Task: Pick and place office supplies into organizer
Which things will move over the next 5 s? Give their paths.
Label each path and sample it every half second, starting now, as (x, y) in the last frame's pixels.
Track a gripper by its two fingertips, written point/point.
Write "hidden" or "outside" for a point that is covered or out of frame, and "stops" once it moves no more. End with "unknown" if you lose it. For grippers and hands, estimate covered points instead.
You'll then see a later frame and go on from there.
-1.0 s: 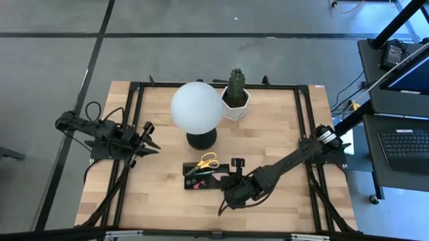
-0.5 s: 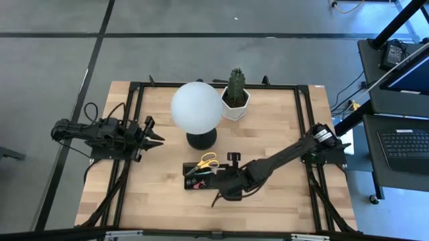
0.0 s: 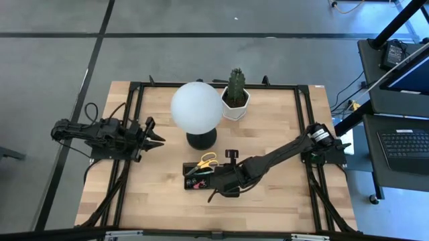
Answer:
robot's right gripper: (223, 171)/(223, 171) (225, 175)/(225, 174) (224, 176)/(224, 172) (226, 180)/(226, 174) (228, 181)/(228, 174) (237, 170)/(237, 163) (254, 149)/(254, 143) (270, 142)/(270, 136) stops

